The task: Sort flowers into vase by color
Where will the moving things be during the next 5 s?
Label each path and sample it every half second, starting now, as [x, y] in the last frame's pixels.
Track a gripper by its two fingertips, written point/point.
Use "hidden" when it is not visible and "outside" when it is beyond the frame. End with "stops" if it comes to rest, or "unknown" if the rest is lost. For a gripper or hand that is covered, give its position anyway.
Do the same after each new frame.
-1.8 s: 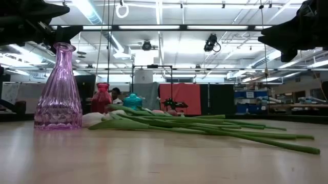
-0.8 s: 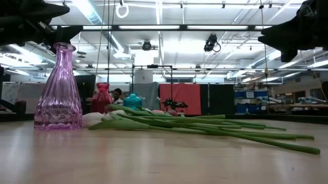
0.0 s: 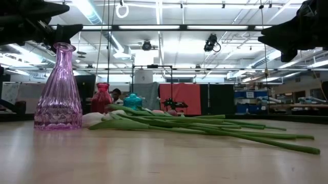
robot's left gripper: [82, 27]/[70, 10] [81, 17]/outside [82, 19]/outside [93, 42]/[86, 26] [102, 42]/[101, 32] [99, 55]/[99, 47] [98, 55]/[99, 47] [98, 55]/[99, 47] [100, 47]/[99, 36] [100, 48]/[99, 37] [98, 54]/[96, 44]
robot's right gripper: [261, 34]/[258, 40] [265, 15]/[260, 24] [269, 1]/[264, 11] [245, 30]/[244, 38] [220, 70]/[221, 73] [202, 103]/[203, 104] [199, 121]/[200, 120] [199, 123]/[199, 123] [203, 118]/[203, 118] [197, 118]/[199, 117] [199, 123]/[201, 122]

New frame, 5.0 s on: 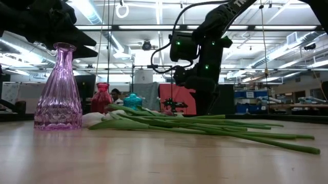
pink tulip: [211, 119] [199, 89] [187, 58] [170, 41] [149, 33] [132, 25] [119, 25] [109, 28] [108, 31] [112, 43] [115, 47]
dark red tulip: [204, 120] [189, 90] [173, 60] [152, 66] [127, 94] [125, 105] stops
dark red tulip: [177, 122] [180, 122] [183, 122] stops
robot's left gripper: [98, 54]/[96, 44] [98, 54]/[97, 44] [98, 54]/[97, 44] [105, 42]/[105, 31] [117, 52]/[118, 44] [97, 45]/[98, 38] [88, 49]/[88, 41] [88, 49]/[88, 41] [86, 51]/[86, 43] stops
robot's right gripper: [199, 123]/[201, 122] [206, 126]/[206, 126] [200, 75]/[200, 75] [175, 31]/[175, 31] [159, 37]/[159, 37] [127, 11]/[127, 11] [114, 14]/[114, 14] [106, 29]/[106, 29] [105, 34]/[106, 34] [115, 59]/[119, 62] [144, 90]/[143, 92]

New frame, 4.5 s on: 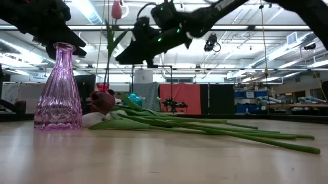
pink tulip: [112, 43] [115, 47] [119, 50] [122, 54] stops
dark red tulip: [126, 106] [126, 106] [126, 106] [126, 106] [142, 66] [159, 26] [156, 17] [108, 8] [68, 11] [73, 18] [79, 26]
robot's left gripper: [86, 54]/[85, 46] [86, 53]/[85, 45] [87, 52]/[86, 44] [87, 52]/[86, 44] [87, 51]/[86, 43] [84, 39]/[82, 29] [83, 36]/[79, 24] [84, 32]/[79, 21] stops
robot's right gripper: [115, 59]/[119, 62] [144, 90]/[143, 92] [151, 106]/[148, 103] [152, 116]/[149, 111] [156, 112]/[155, 111] [163, 45]/[163, 45] [160, 24]/[160, 24] outside outside [75, 18]/[77, 24] [138, 60]/[137, 66]

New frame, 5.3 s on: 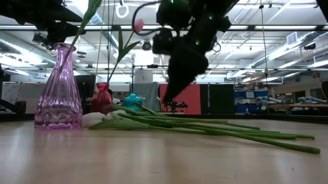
dark red tulip: [82, 31] [82, 31] [82, 31] [82, 31] [82, 31] [82, 31] [75, 32] [64, 33] [65, 33] [61, 33] [60, 33]
dark red tulip: [152, 115] [152, 111] [151, 106] [157, 89] [167, 67] [167, 66] [182, 42] [186, 10] [137, 13] [89, 9] [73, 18]
robot's left gripper: [85, 33]/[82, 22] [86, 33]/[82, 23] [86, 33]/[82, 23] [86, 33]/[82, 23] [85, 34]/[82, 23] [83, 38]/[80, 27] [83, 39]/[80, 28] stops
robot's right gripper: [165, 103]/[165, 103] [166, 115]/[166, 115] [173, 124]/[173, 123] [172, 82]/[173, 82] [185, 85]/[186, 85] [172, 79]/[172, 80] [178, 32]/[177, 33] outside outside outside outside

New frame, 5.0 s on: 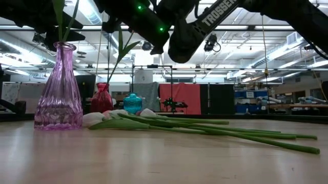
dark red tulip: [73, 18] [76, 26] [75, 29] [78, 30] [82, 31] stops
dark red tulip: [184, 122] [184, 122] [184, 122] [184, 122] [184, 122] [184, 122] [186, 122] [185, 104] [174, 76] [148, 40] [121, 4]
purple glass vase: [59, 92] [64, 92] [67, 92] stops
robot's right gripper: outside outside [68, 4]/[68, 7] [77, 27]/[75, 37] [120, 48]/[117, 56] [176, 111]/[177, 110] [180, 124]/[182, 121] [192, 124]/[192, 124] [161, 56]/[161, 56] [153, 7]/[153, 7] outside

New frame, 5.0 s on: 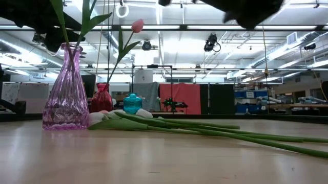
dark red tulip: [121, 4] [103, 8] [89, 15] [83, 25] [77, 21] [74, 19] [76, 26] [71, 28] [76, 30] [79, 31] [79, 31]
robot's right gripper: outside outside outside outside outside outside outside outside [90, 19]/[94, 26] [145, 93]/[148, 95] [152, 102]/[154, 104]

